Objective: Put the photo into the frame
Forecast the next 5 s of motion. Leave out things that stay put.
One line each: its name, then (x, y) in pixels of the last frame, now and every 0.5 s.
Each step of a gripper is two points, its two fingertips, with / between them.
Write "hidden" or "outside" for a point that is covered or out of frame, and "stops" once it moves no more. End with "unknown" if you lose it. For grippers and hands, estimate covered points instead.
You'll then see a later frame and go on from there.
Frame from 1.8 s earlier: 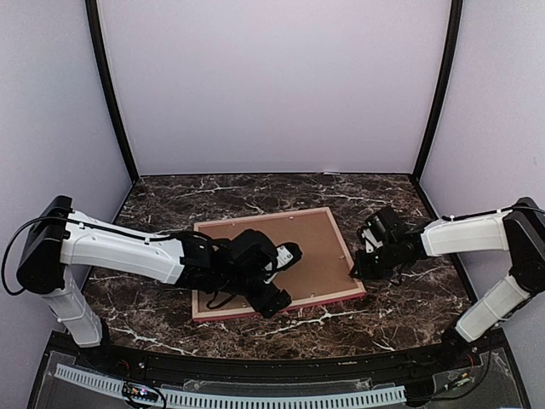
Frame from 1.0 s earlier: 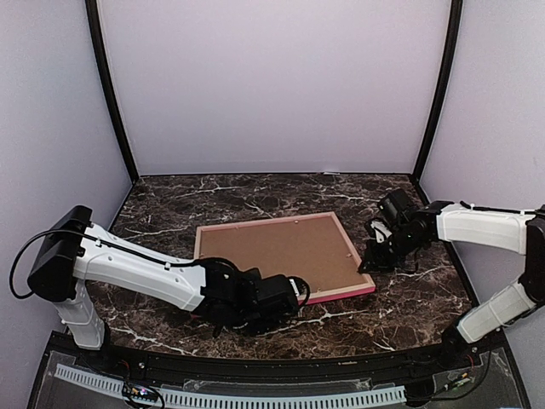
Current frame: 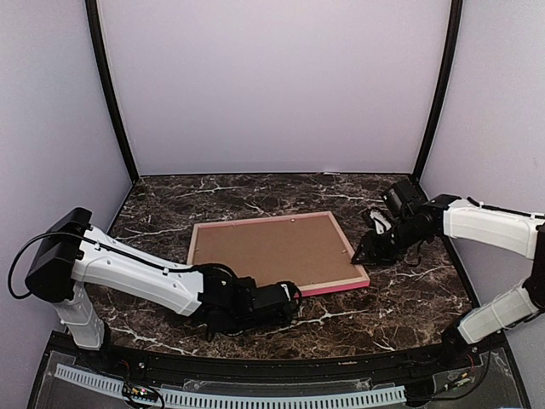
pink picture frame with photo: (269, 256) (267, 240) (267, 224) (255, 225) (247, 228) (252, 239) (253, 245) (251, 249) (253, 248) (258, 243) (262, 247)
robot's left gripper: (246, 285)/(251, 300) (249, 262)/(251, 272) (252, 217)/(255, 227) (233, 201)/(237, 209) (216, 199)/(218, 208) (218, 205)/(219, 213) (220, 208)/(221, 216) (220, 196)/(224, 211) (202, 154)/(220, 179) (168, 149)/(198, 164) (164, 204)/(194, 209)
robot's right gripper: (353, 261)/(365, 263) (355, 209)/(371, 211) (373, 164)/(391, 166) (367, 172)/(386, 170) (353, 180)/(365, 167) (340, 193)/(344, 177) (339, 194)/(341, 184) (341, 206)/(341, 201) (340, 206)/(341, 201) (340, 196)/(342, 195) (338, 207)/(341, 208)

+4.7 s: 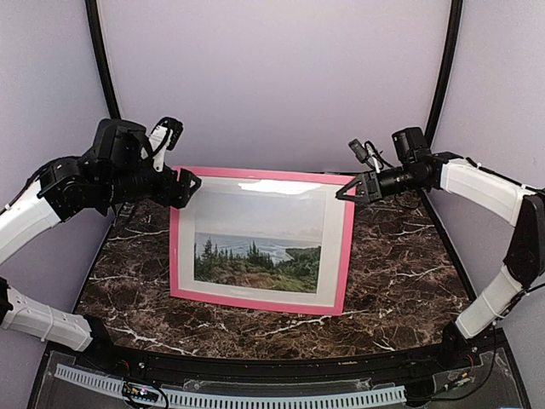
pink picture frame with photo: (260, 240) (263, 250) (264, 259) (263, 262) (263, 262) (263, 262) (263, 261) (268, 260) (274, 260) stops
robot's left gripper: (169, 170)/(200, 182) (163, 218)/(192, 220) (168, 233)/(196, 233) (169, 236)/(196, 235) (171, 246)/(195, 240) (178, 255)/(200, 248) (188, 258)/(207, 250) (192, 271)/(213, 265) (154, 230)/(183, 225) (121, 193)/(154, 190) (111, 185)/(145, 183)
robot's right gripper: (339, 196)/(341, 196) (337, 218)/(341, 220) (339, 227)/(345, 231) (348, 222)/(358, 227) (341, 232)/(357, 236) (333, 244)/(351, 247) (327, 241)/(345, 245) (334, 226)/(354, 229) (358, 197)/(387, 198) (376, 184)/(408, 184) (398, 179)/(431, 181)

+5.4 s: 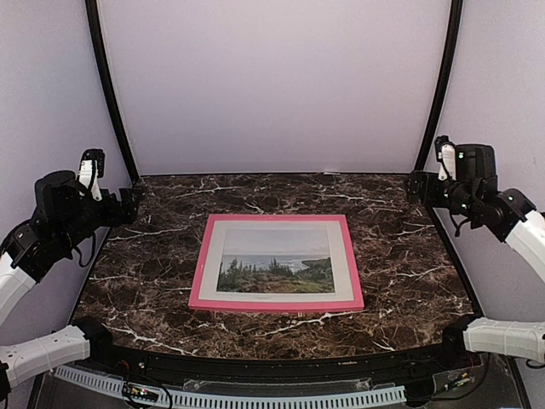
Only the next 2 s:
robot's left gripper: (107, 192)/(141, 191) (102, 200)/(135, 202) (104, 202)/(138, 204) stops
robot's right gripper: (405, 181)/(438, 184) (410, 195)/(443, 196) (410, 198)/(443, 198) stops

